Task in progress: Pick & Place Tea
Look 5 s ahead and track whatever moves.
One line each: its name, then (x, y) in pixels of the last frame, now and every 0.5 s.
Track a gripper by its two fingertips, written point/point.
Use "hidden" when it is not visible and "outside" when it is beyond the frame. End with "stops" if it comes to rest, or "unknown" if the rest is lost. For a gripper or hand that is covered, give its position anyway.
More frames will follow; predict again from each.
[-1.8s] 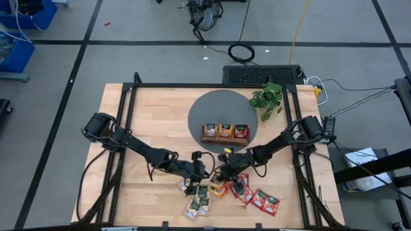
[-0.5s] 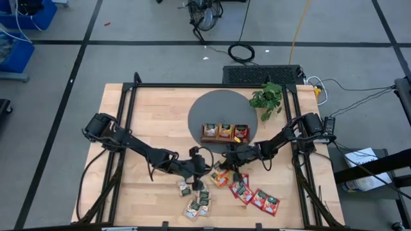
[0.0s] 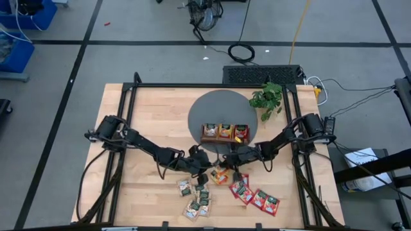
robot's left gripper: (212, 164)/(212, 165) (212, 163)/(213, 165) (212, 161)/(212, 163) (211, 161)/(213, 165) (210, 158)/(213, 166) (210, 159)/(214, 166) (215, 161)/(218, 168) (220, 162)/(221, 166) (221, 166)/(221, 166) (216, 169)/(216, 169) (215, 171)/(215, 171)
robot's right gripper: (218, 166)/(218, 166) (219, 168)/(219, 168) (223, 175)/(223, 175) (225, 174)/(225, 174) (226, 172)/(226, 172) (225, 171)/(225, 171) (225, 171)/(225, 171) (226, 170)/(225, 170) (224, 170)/(224, 170) (230, 171)/(230, 171) (231, 167)/(230, 163)

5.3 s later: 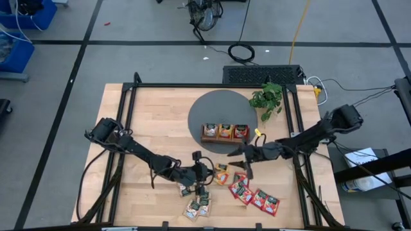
yellow tea packet: (221, 168) (221, 169) (221, 169) (221, 168) (225, 156) (225, 132) stops
robot's left gripper: (215, 172)/(215, 172) (217, 171)/(217, 171) (218, 168)/(218, 168) (218, 167)/(218, 167) (215, 164)/(216, 171) (207, 167)/(208, 174) (207, 166)/(208, 172) (208, 160)/(209, 167) (209, 158)/(211, 164) (209, 165)/(210, 171) (206, 165)/(208, 171)
robot's right gripper: (227, 163)/(226, 156) (221, 170)/(220, 162) (221, 169)/(220, 164) (220, 166)/(220, 166) (221, 158)/(221, 158) (229, 128)/(229, 128) (226, 127)/(226, 127) (228, 128)/(228, 128) (228, 128)/(229, 125) (225, 139)/(225, 134) (229, 174)/(229, 174)

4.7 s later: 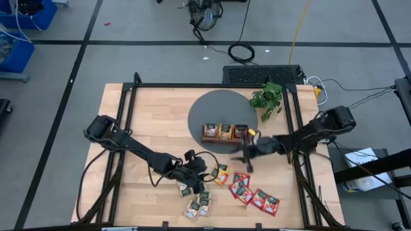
robot's left gripper: (208, 167)/(209, 173) (208, 165)/(211, 170) (209, 167)/(211, 172) (207, 168)/(210, 178) (206, 169)/(210, 180) (208, 171)/(205, 181) (213, 172)/(210, 178) (214, 171)/(212, 175) (213, 174)/(213, 174) (213, 173)/(213, 173) (209, 180)/(209, 180)
robot's right gripper: (227, 158)/(227, 154) (227, 177)/(227, 177) (223, 176)/(223, 176) (224, 174)/(224, 174) (224, 174)/(224, 174) (224, 174)/(224, 174) (223, 173)/(223, 173) (223, 172)/(223, 172) (222, 173)/(222, 173) (219, 168)/(218, 168) (224, 163)/(224, 162)

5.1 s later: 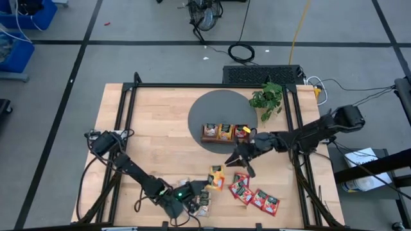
yellow tea packet: (216, 182) (218, 185) (222, 183) (227, 175) (229, 172) (229, 171) (227, 169) (233, 157) (239, 155) (239, 160) (237, 166)
robot's left gripper: (210, 182)/(210, 182) (212, 186)/(212, 186) (217, 182)/(217, 182) (221, 172)/(221, 172) (222, 172)/(222, 172) (218, 170)/(218, 170) (212, 164)/(212, 165) (213, 162)/(213, 162) (219, 151)/(218, 153) (221, 149)/(220, 160) (210, 163)/(209, 173)
robot's right gripper: (225, 165)/(224, 163) (226, 164)/(223, 159) (229, 169)/(226, 165) (231, 176)/(228, 172) (232, 179)/(231, 178) (231, 178)/(231, 178) (227, 174)/(227, 173) (232, 156)/(232, 156) (237, 158)/(237, 158) (236, 159)/(236, 159) (236, 172)/(236, 172)

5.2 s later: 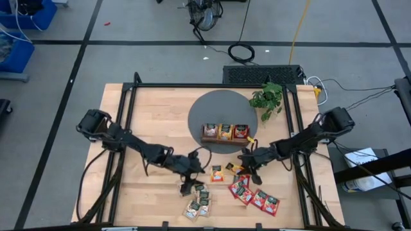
robot's left gripper: (206, 174)/(204, 184) (199, 182)/(197, 192) (196, 182)/(194, 192) (195, 183)/(193, 192) (197, 184)/(196, 193) (193, 193)/(192, 202) (188, 198)/(188, 207) (190, 202)/(192, 209) stops
robot's right gripper: (236, 174)/(235, 173) (234, 171)/(234, 170) (235, 171)/(234, 167) (235, 168)/(233, 161) (233, 171)/(231, 162) (226, 197)/(222, 189) (227, 204)/(222, 196) (226, 208)/(220, 199) (225, 204)/(220, 196) stops

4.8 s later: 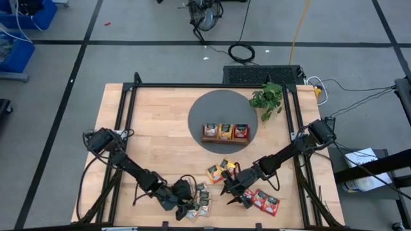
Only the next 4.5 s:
beige tea packet: (193, 212) (192, 213) (193, 206) (195, 194) (197, 183) (200, 172) (201, 167) (202, 166) stops
robot's left gripper: (191, 200)/(193, 208) (191, 202)/(192, 207) (190, 204)/(190, 204) (191, 192)/(191, 192) (195, 184)/(195, 184) (199, 173)/(199, 173) (199, 166)/(199, 166) (202, 163)/(202, 163) stops
robot's right gripper: (225, 204)/(220, 196) (225, 204)/(220, 196) (225, 204)/(220, 196) (225, 203)/(220, 195) (220, 198)/(216, 190) (221, 191)/(216, 181) (232, 171)/(228, 161) (218, 165)/(216, 155) (207, 165)/(206, 156) (206, 165)/(206, 165)

